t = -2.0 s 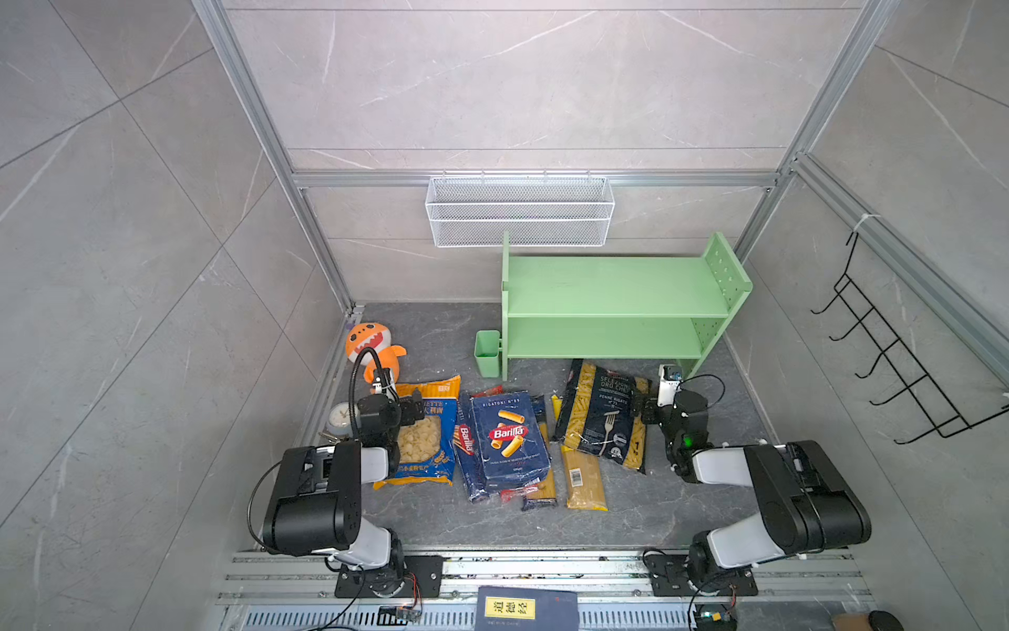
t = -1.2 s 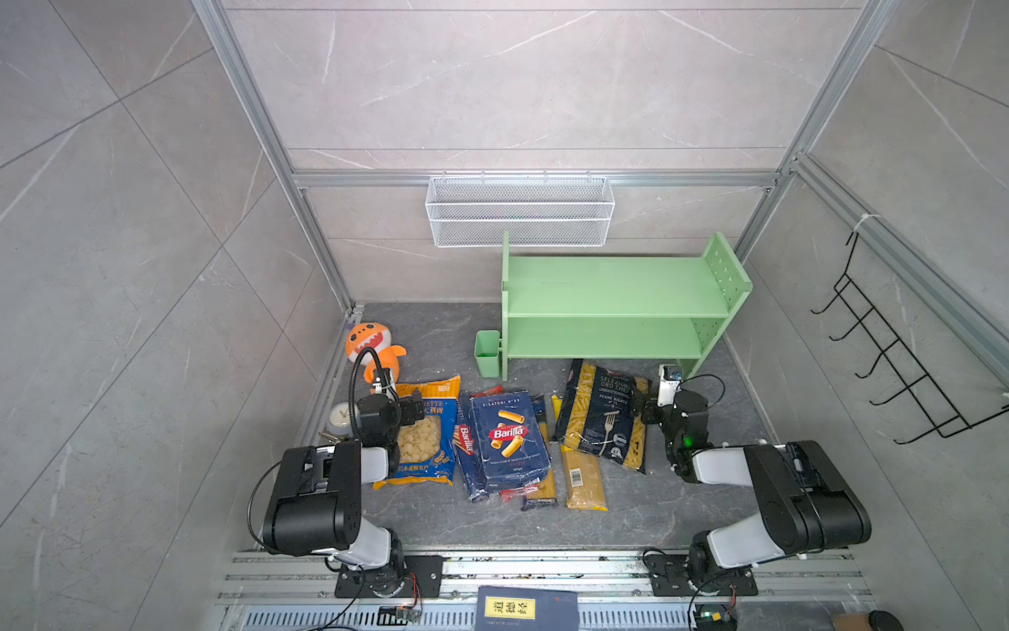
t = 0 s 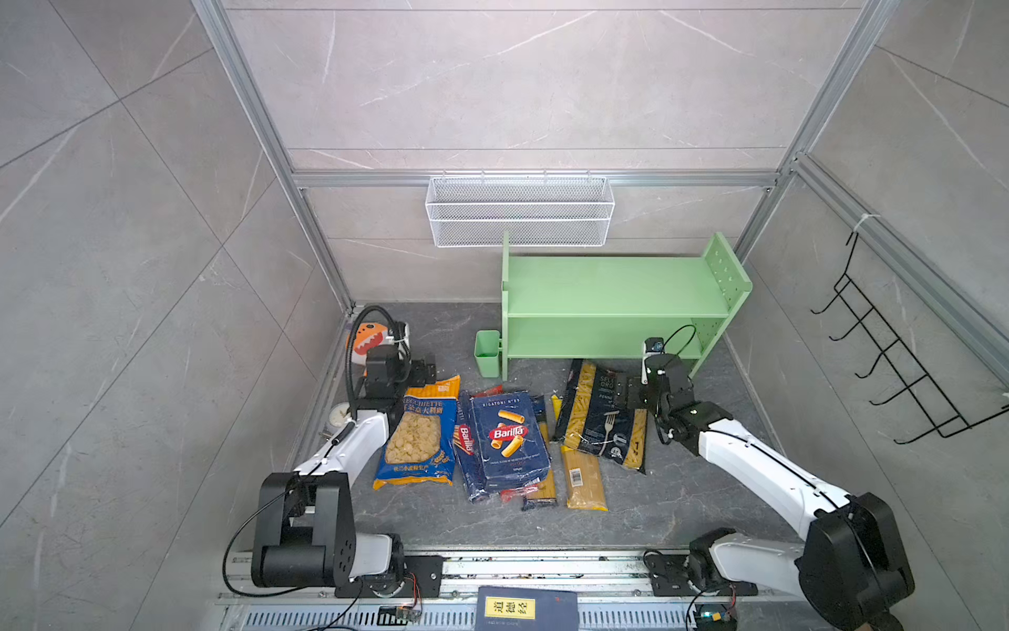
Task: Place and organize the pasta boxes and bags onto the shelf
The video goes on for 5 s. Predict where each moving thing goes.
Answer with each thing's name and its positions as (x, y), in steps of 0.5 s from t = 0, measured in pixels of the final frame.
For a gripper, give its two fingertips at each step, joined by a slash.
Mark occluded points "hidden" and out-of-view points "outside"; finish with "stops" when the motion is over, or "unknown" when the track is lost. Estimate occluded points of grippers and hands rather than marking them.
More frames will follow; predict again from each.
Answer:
robot's left gripper: (393, 354)/(433, 355) (486, 328)/(523, 341) (514, 354)/(548, 371) (519, 373)/(554, 388) (545, 397)/(580, 416) (561, 404)/(594, 423) (572, 415)/(602, 433) stops
robot's right gripper: (618, 379)/(659, 379) (617, 409)/(658, 418) (622, 425)/(658, 443) (621, 419)/(653, 441) (614, 414)/(640, 437) (611, 415)/(633, 436) (609, 415)/(630, 436) (604, 412)/(622, 433) (600, 410)/(615, 430) (592, 413)/(604, 430) (593, 419)/(601, 430)

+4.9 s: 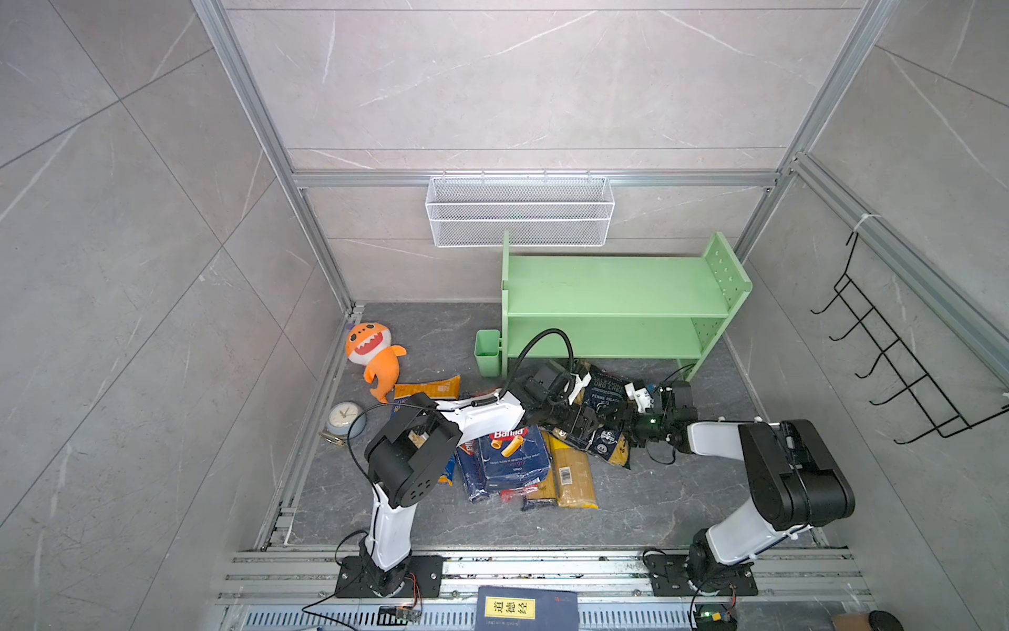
black and yellow pasta bag: (594, 412) (597, 421) (602, 433) (607, 443) (613, 432) (622, 415) (628, 388) (624, 348) (626, 319) (629, 298) (634, 290)
robot's left gripper: (572, 415)/(599, 428) (559, 415)/(587, 430) (535, 397)/(566, 411) (537, 391)/(568, 404) (528, 385)/(559, 397) (523, 380)/(555, 392) (522, 374)/(555, 387) (517, 363)/(554, 378) (511, 356)/(549, 374) (504, 346)/(543, 365) (498, 343)/(537, 361)
robot's right gripper: (594, 418)/(602, 429) (595, 427)/(602, 437) (605, 439)/(608, 443) (611, 447)/(614, 451) (620, 425)/(622, 429) (630, 411)/(632, 414) (638, 385)/(640, 389) (633, 342)/(635, 346) (628, 298)/(631, 301) (631, 290)/(636, 293) (638, 279)/(643, 282)

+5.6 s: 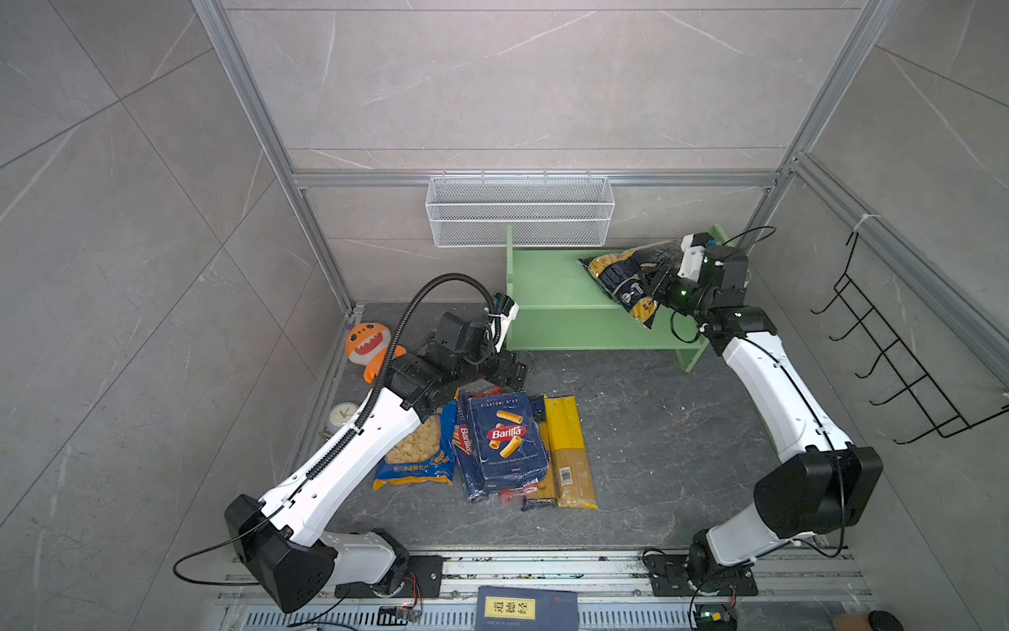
black and yellow pasta bag: (640, 281) (654, 274) (664, 270) (669, 271) (672, 273) stops
robot's left gripper: (495, 342)/(535, 359) (495, 341)/(535, 358) (492, 339)/(531, 356) (495, 341)/(534, 357) (503, 343)/(541, 358) (497, 342)/(535, 355) (474, 347)/(515, 358) (415, 380)/(459, 372) (383, 437)/(422, 410) (374, 455)/(407, 424) (386, 447)/(417, 420)
robot's right gripper: (642, 272)/(647, 275) (647, 263)/(652, 266) (664, 264)/(671, 270) (656, 252)/(683, 274) (661, 259)/(692, 284) (662, 268)/(694, 293) (657, 282)/(689, 305) (630, 310)/(668, 324) (583, 345)/(620, 350) stops

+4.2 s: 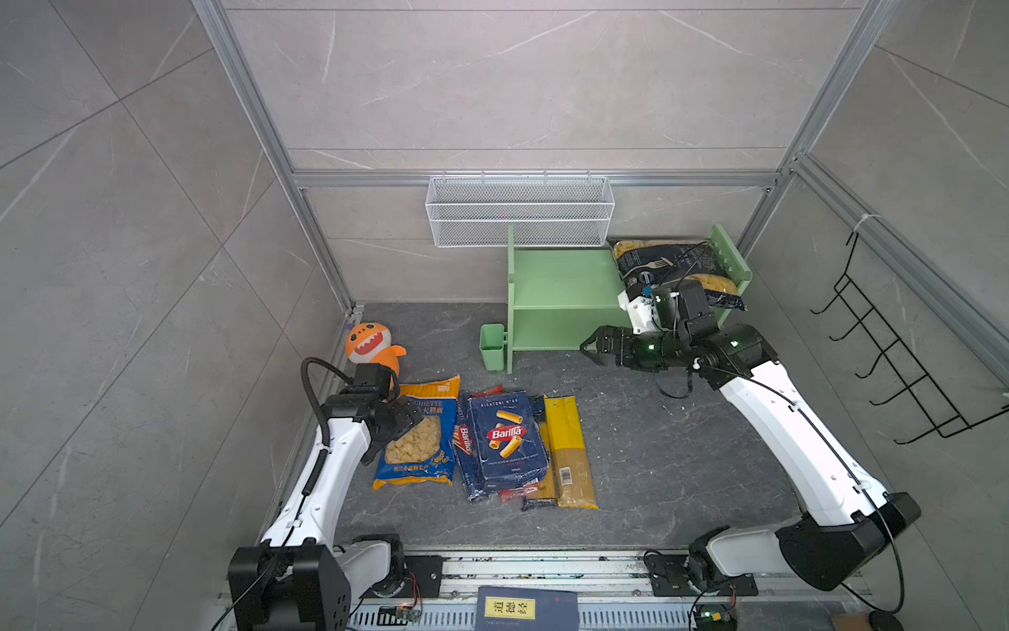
blue and orange orecchiette bag: (418, 432) (419, 431) (419, 431) (418, 430) (418, 431) (417, 411) (424, 382) (431, 366) (435, 361) (436, 355) (435, 347)
robot's left gripper: (375, 450)/(411, 420) (379, 451)/(411, 422) (392, 443)/(419, 418) (406, 431)/(412, 426) (409, 432)/(413, 429) (408, 406)/(412, 402) (411, 373)/(415, 369) (419, 362)/(422, 357) (418, 354)/(421, 350) (420, 350)/(422, 346) (420, 343)/(422, 338)
robot's right gripper: (582, 349)/(618, 354) (581, 349)/(618, 353) (580, 352)/(616, 355) (568, 345)/(603, 348) (561, 342)/(594, 345) (558, 342)/(590, 345) (548, 349)/(574, 354) (522, 360)/(543, 364) (479, 376)/(497, 372) (464, 367)/(477, 362) (451, 368)/(465, 359)

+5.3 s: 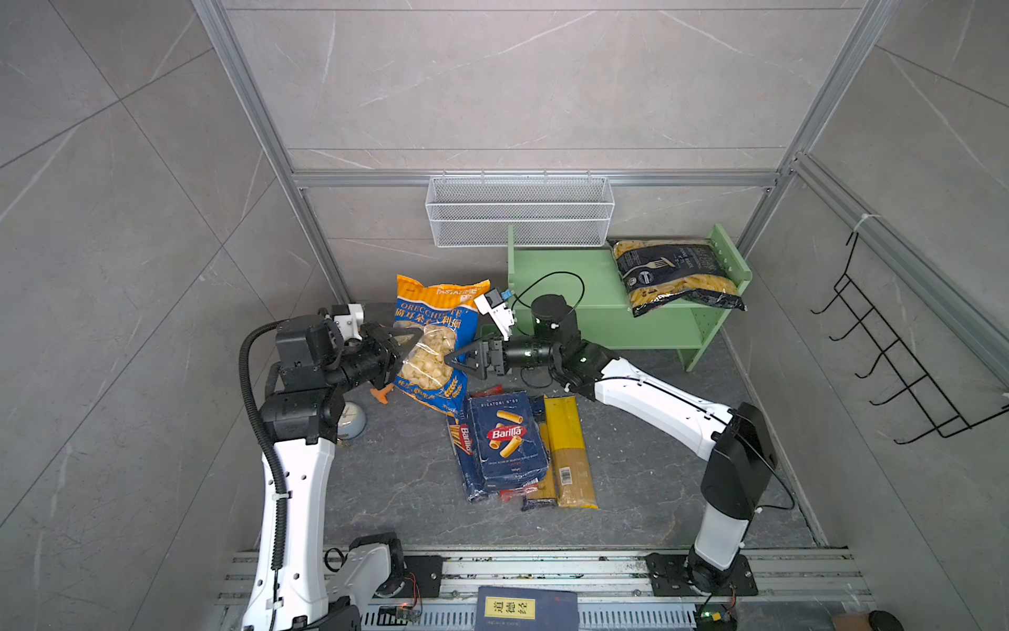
blue and orange orecchiette bag: (434, 342) (430, 336) (429, 327) (430, 325) (447, 309) (463, 294) (474, 286) (483, 277) (494, 269) (521, 261) (552, 255)
robot's left gripper: (420, 337)/(422, 332) (422, 330)/(423, 326) (424, 324)/(425, 320) (423, 323)/(426, 309) (432, 307)/(436, 293) (447, 304)/(453, 286) (454, 299)/(461, 278) (456, 289)/(465, 264) (455, 288)/(467, 257) (450, 270)/(461, 239) (453, 269)/(464, 237)
robot's right gripper: (444, 361)/(459, 351) (433, 347)/(446, 342) (431, 333)/(438, 332) (434, 328)/(439, 330) (450, 302)/(450, 305) (466, 290)/(466, 293) (477, 279)/(477, 283) (489, 268)/(487, 272) (502, 258)/(499, 262) (530, 240)/(528, 244) (553, 241)/(552, 245)

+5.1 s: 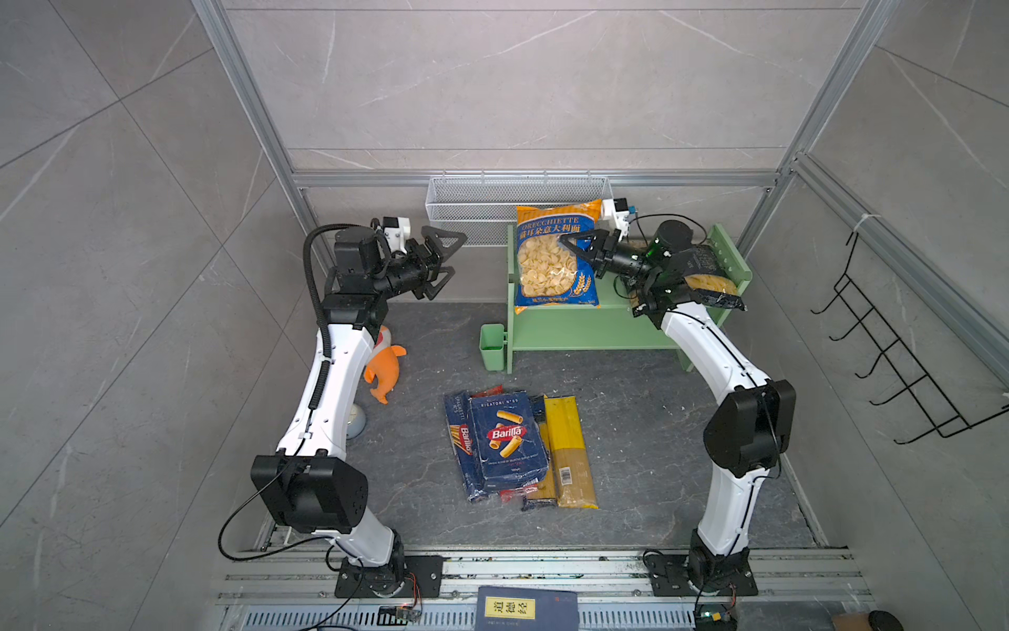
blue and orange orecchiette bag: (558, 254) (568, 257) (570, 260) (573, 258) (574, 255) (572, 254) (574, 255) (575, 262) (575, 269) (574, 281) (572, 281)
robot's right gripper: (561, 238)/(560, 242) (572, 239)/(571, 243) (573, 240)/(574, 244) (576, 237)/(577, 241) (576, 236)/(577, 240) (576, 236)/(578, 239) (578, 240)/(580, 244) (582, 252)/(585, 256) (584, 258)/(587, 262) (584, 260)/(596, 272) (598, 254)/(614, 267)

